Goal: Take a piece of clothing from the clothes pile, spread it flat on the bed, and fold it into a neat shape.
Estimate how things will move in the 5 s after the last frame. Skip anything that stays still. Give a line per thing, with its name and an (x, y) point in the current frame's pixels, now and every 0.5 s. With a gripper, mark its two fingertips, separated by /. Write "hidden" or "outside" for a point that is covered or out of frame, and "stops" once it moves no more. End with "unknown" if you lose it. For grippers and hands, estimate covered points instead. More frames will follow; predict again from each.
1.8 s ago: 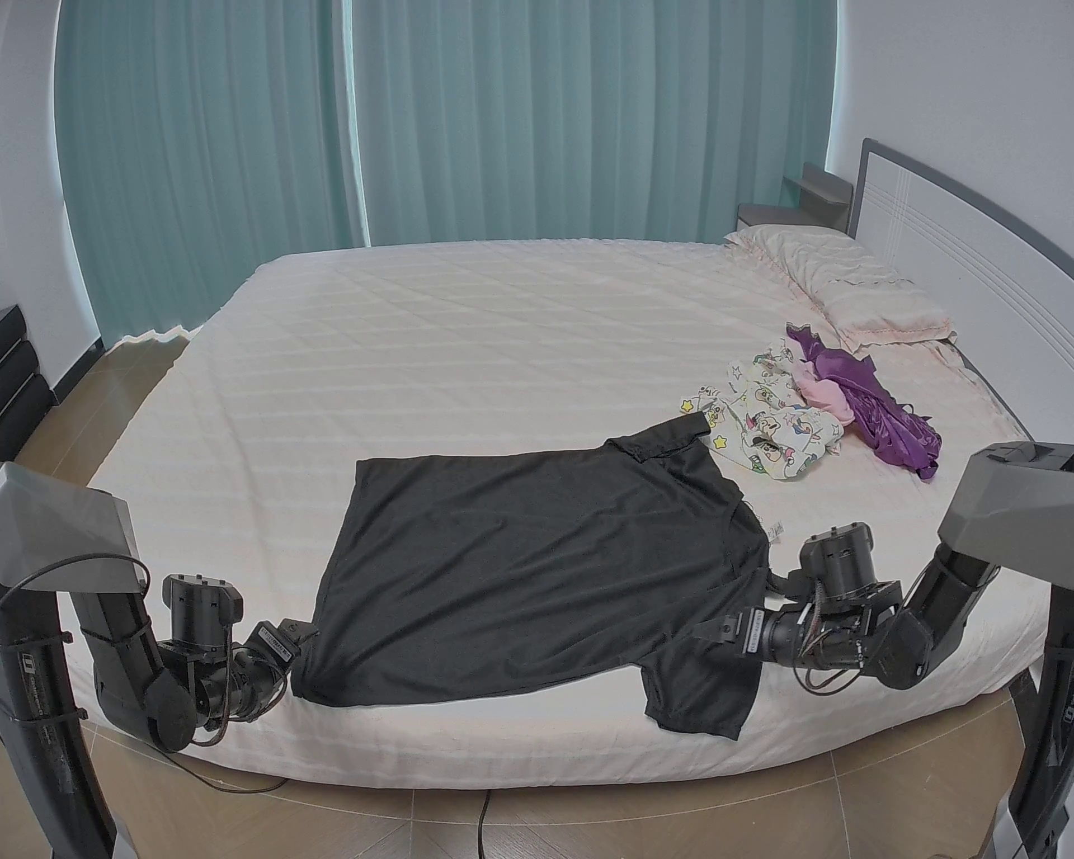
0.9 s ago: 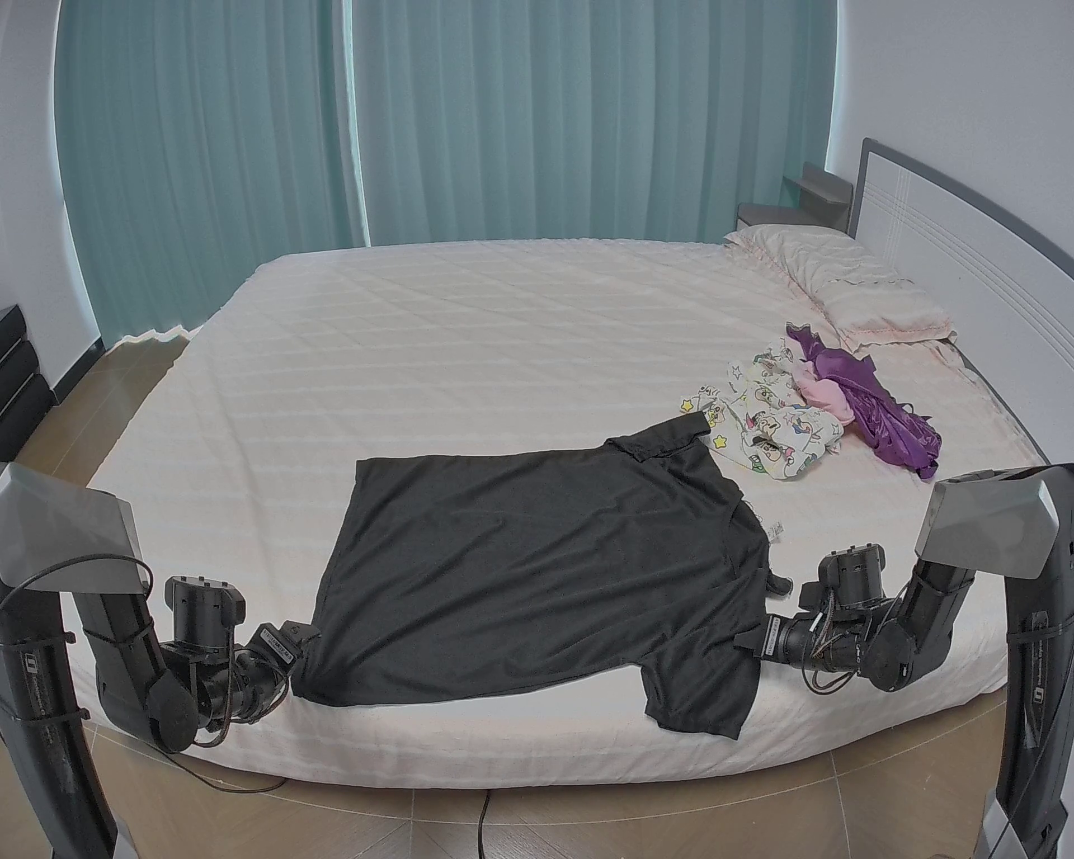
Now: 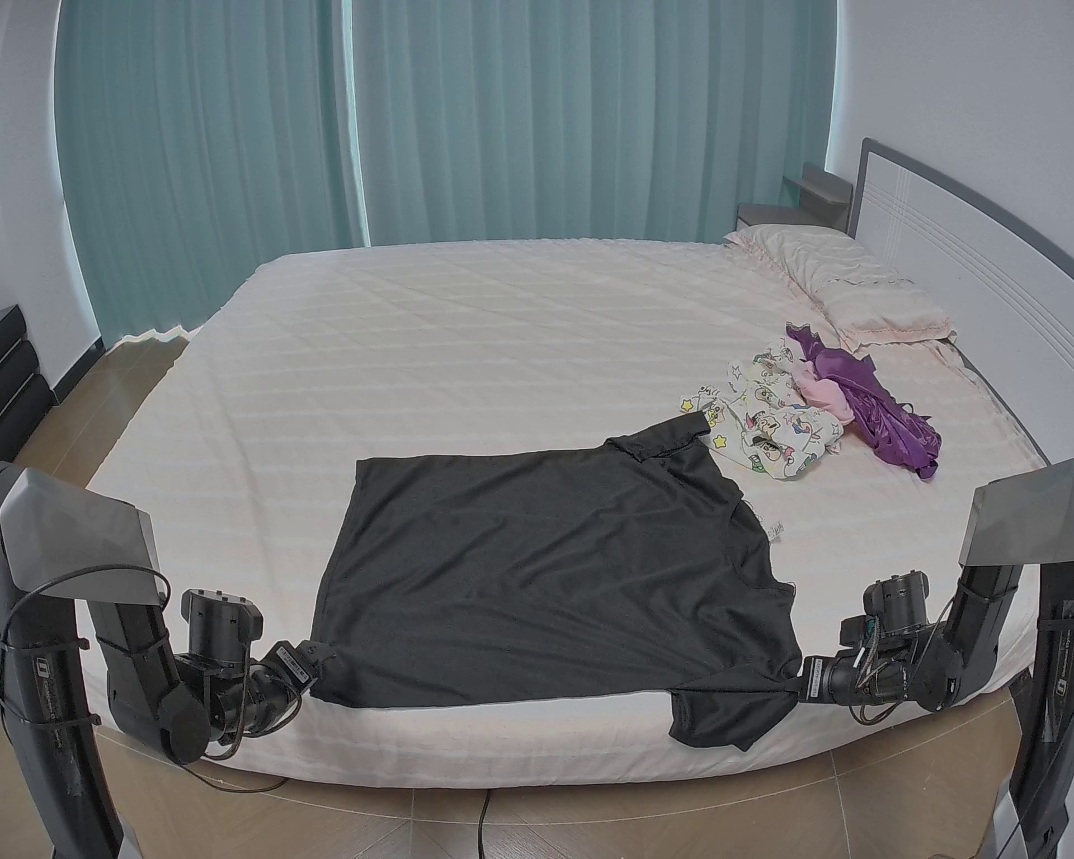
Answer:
black T-shirt: (559, 579) (559, 579) (559, 583) (559, 588) (558, 589) (557, 593) (558, 606) (563, 634) (567, 662) (574, 685) (584, 687)
robot's left gripper: (283, 701)/(329, 652) (298, 702)/(354, 665) (318, 703)/(322, 701) (305, 716)/(310, 713) (277, 730)/(339, 701) (277, 689)/(332, 646) (276, 676)/(327, 631) stops
robot's right gripper: (788, 683)/(791, 683) (786, 688)/(789, 688) (788, 693)/(790, 693) (791, 702)/(794, 702) (774, 702)/(812, 701) (777, 646)/(831, 656) (774, 638)/(828, 648) (773, 629)/(826, 641) (765, 619)/(816, 637) (763, 620)/(814, 638) (758, 583)/(802, 617)

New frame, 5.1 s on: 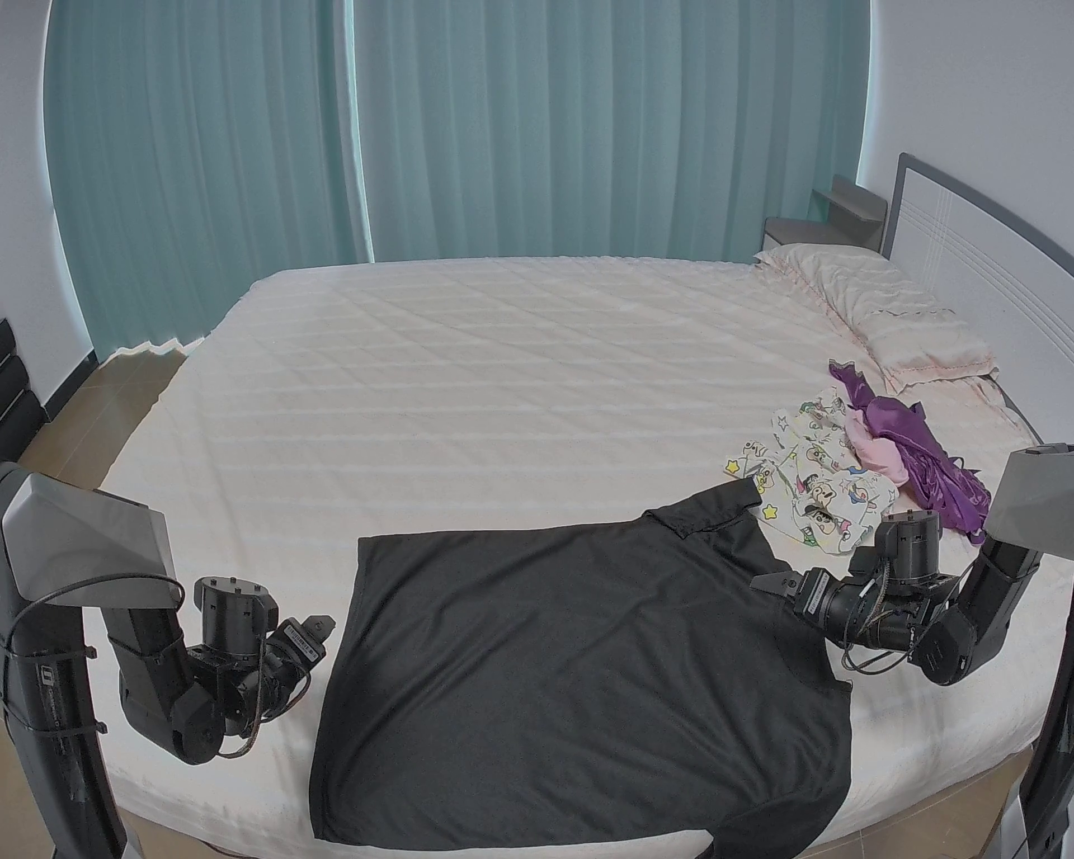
black T-shirt: (584, 688) (584, 703) (584, 712) (584, 721) (584, 726) (585, 725) stops
robot's left gripper: (282, 672)/(330, 623) (285, 676)/(334, 627) (291, 681)/(339, 632) (298, 686)/(342, 633) (297, 688)/(340, 635) (296, 686)/(339, 633) (293, 650)/(337, 597) (331, 562)/(383, 519) (347, 577)/(403, 548) (360, 573)/(381, 564) (336, 547)/(340, 545)
robot's right gripper: (755, 582)/(800, 615) (751, 545)/(788, 592) (713, 513)/(751, 560) (685, 518)/(726, 563) (674, 502)/(716, 544) (671, 435)/(711, 471) (702, 495)/(745, 530) (736, 523)/(779, 556) (740, 543)/(784, 571) (743, 539)/(788, 565) (751, 529)/(794, 556)

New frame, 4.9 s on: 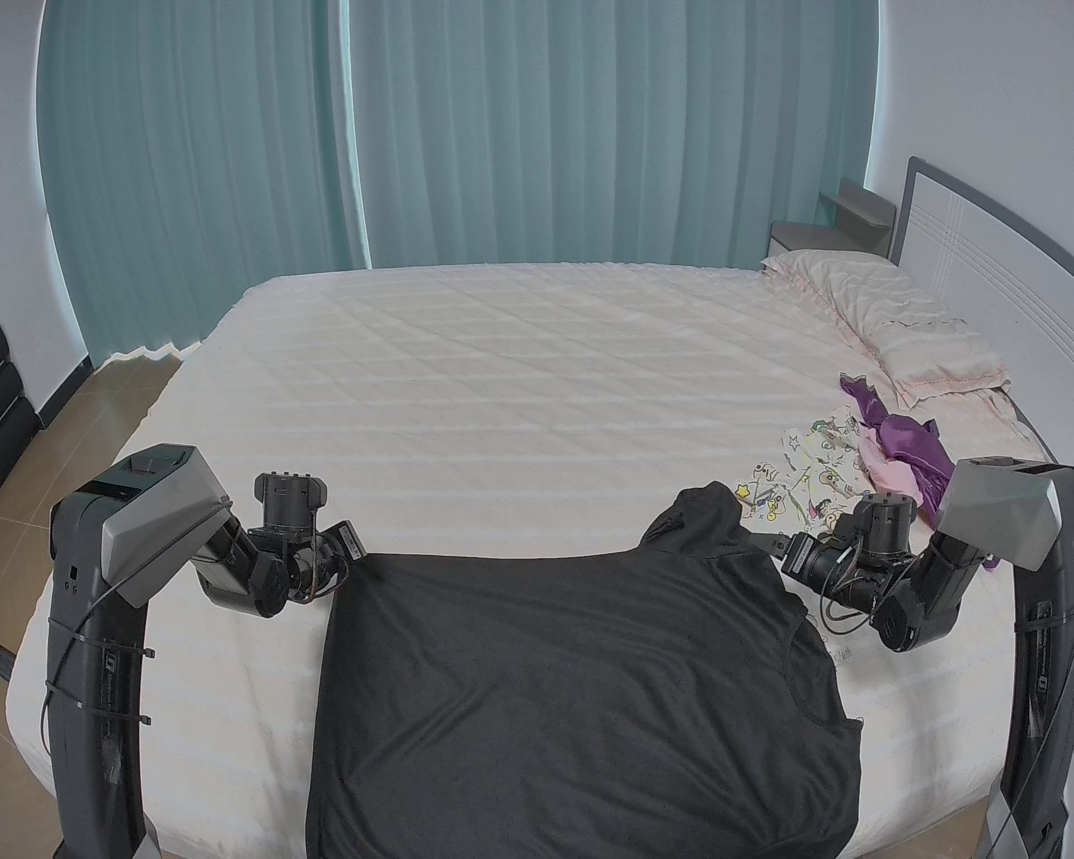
black T-shirt: (581, 718) (579, 718) (579, 714) (579, 713) (581, 716) (582, 701) (584, 651) (584, 618) stops
robot's left gripper: (339, 549)/(342, 548) (336, 547)/(339, 545) (334, 543)/(337, 541) (331, 537)/(335, 535) (299, 549)/(353, 518) (286, 627)/(340, 585) (300, 715)/(354, 669) (308, 733)/(367, 694) (324, 735)/(385, 699) (349, 720)/(355, 717) (335, 700)/(338, 698)
robot's right gripper: (754, 537)/(797, 564) (726, 523)/(769, 550) (753, 529)/(755, 531) (757, 535)/(764, 539) (753, 517)/(796, 545) (794, 548)/(836, 584) (827, 575)/(855, 625) (821, 601)/(850, 649) (819, 603)/(848, 651) (813, 613)/(848, 656) (805, 651)/(849, 673)

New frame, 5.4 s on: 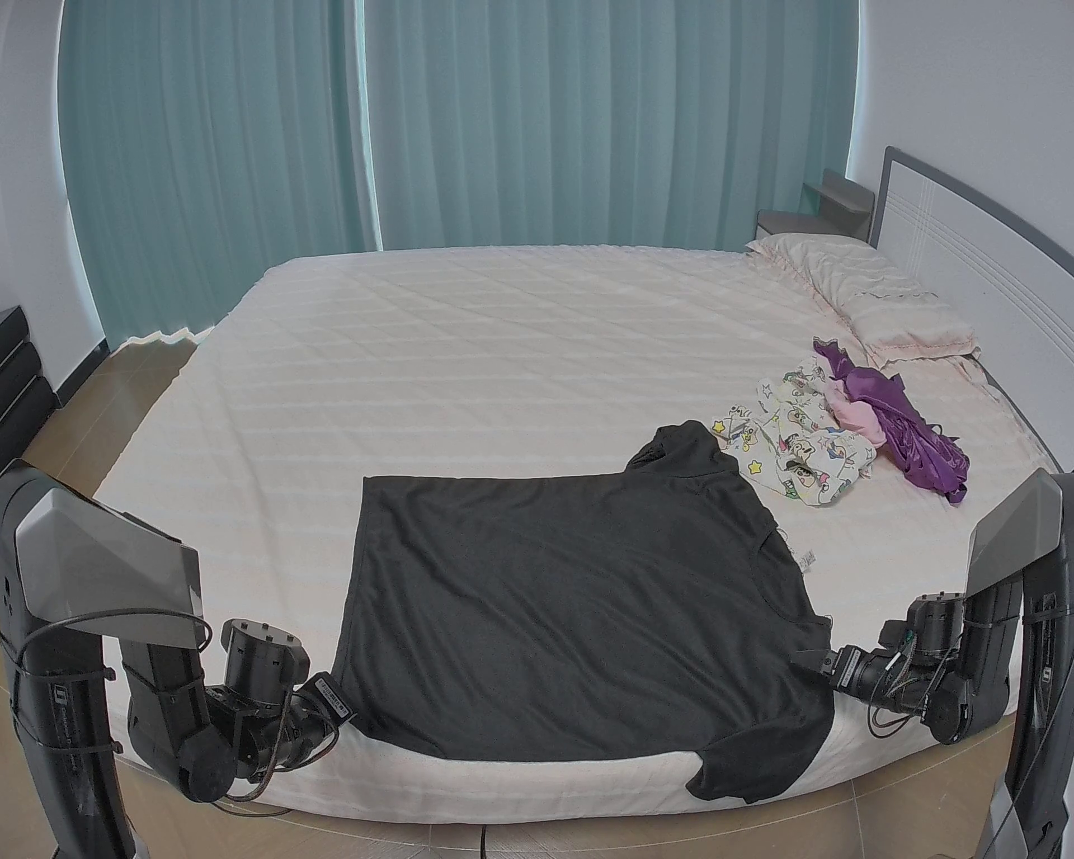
black T-shirt: (582, 612) (582, 605) (582, 599) stops
robot's right gripper: (796, 655)/(838, 676) (820, 623)/(822, 624) (804, 575)/(809, 578) (803, 565)/(840, 590) (790, 623)/(830, 647) (793, 641)/(804, 647) (790, 603)/(795, 605) (792, 618)/(832, 644) (781, 682)/(823, 712) (768, 693)/(814, 720) (792, 705)/(795, 706)

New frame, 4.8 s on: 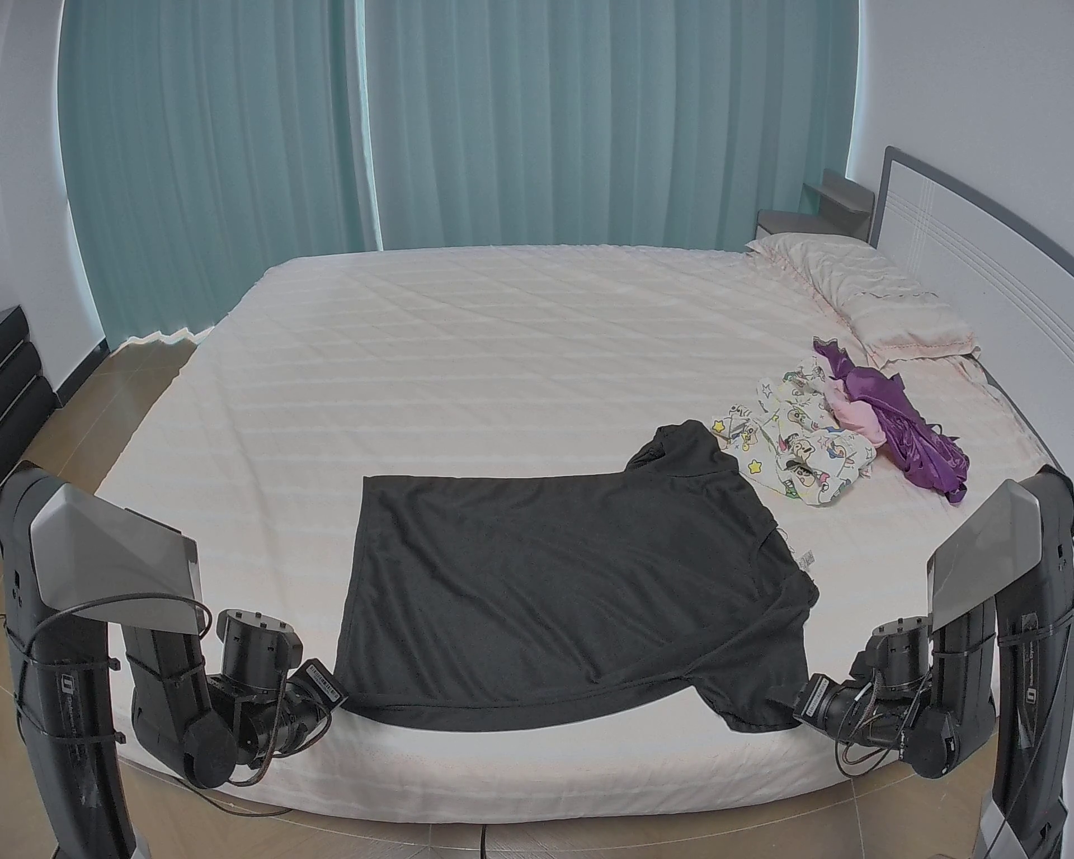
black T-shirt: (581, 591) (581, 592) (582, 604) (583, 614) (585, 624) (584, 638) (582, 643) (580, 617) (580, 604) stops
robot's left gripper: (330, 694)/(333, 691) (328, 684)/(331, 681) (318, 697)/(321, 694) (307, 723)/(310, 721) (302, 743)/(306, 741) (301, 789)/(306, 789) (301, 780)/(305, 779) (295, 694)/(299, 692) (303, 654)/(306, 652) (323, 633)/(327, 631) (329, 633)/(346, 622)
robot's right gripper: (771, 692)/(803, 712) (812, 717)/(814, 718) (833, 753)/(836, 753) (861, 766)/(865, 766) (870, 777)/(874, 776) (877, 776)/(881, 775) (880, 739)/(884, 738) (869, 630)/(873, 630) (853, 570)/(857, 571) (835, 557)/(839, 558) (826, 551)/(830, 552)

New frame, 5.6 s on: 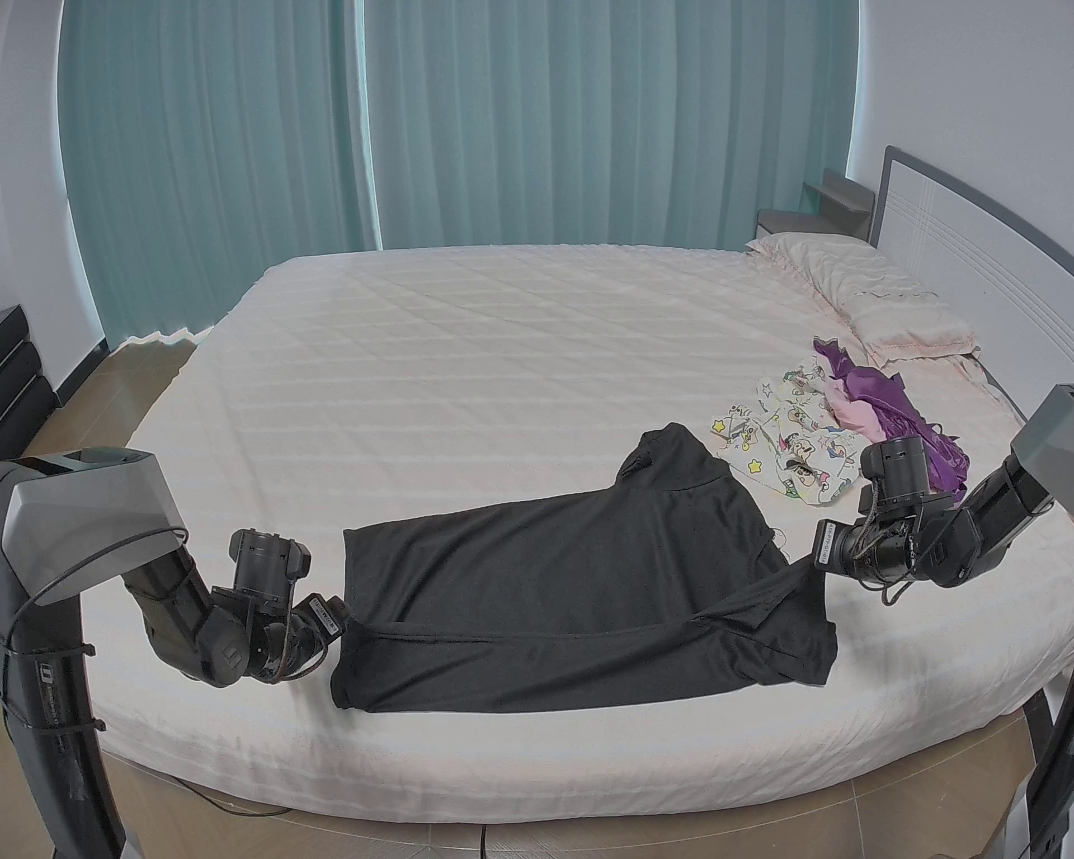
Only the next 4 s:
black T-shirt: (584, 597) (583, 598) (582, 599) (582, 599) (582, 621) (584, 652) stops
robot's left gripper: (293, 656)/(349, 614) (295, 678)/(345, 627) (306, 689)/(354, 638) (310, 682)/(349, 625) (310, 687)/(349, 631) (310, 670)/(359, 627) (327, 695)/(382, 664) (343, 690)/(346, 688) (338, 690)/(341, 687)
robot's right gripper: (820, 554)/(824, 555) (818, 624)/(863, 632) (820, 616)/(872, 653) (812, 622)/(858, 665) (811, 636)/(858, 677) (805, 642)/(854, 681) (806, 641)/(856, 675) (804, 632)/(855, 660) (788, 634)/(834, 650)

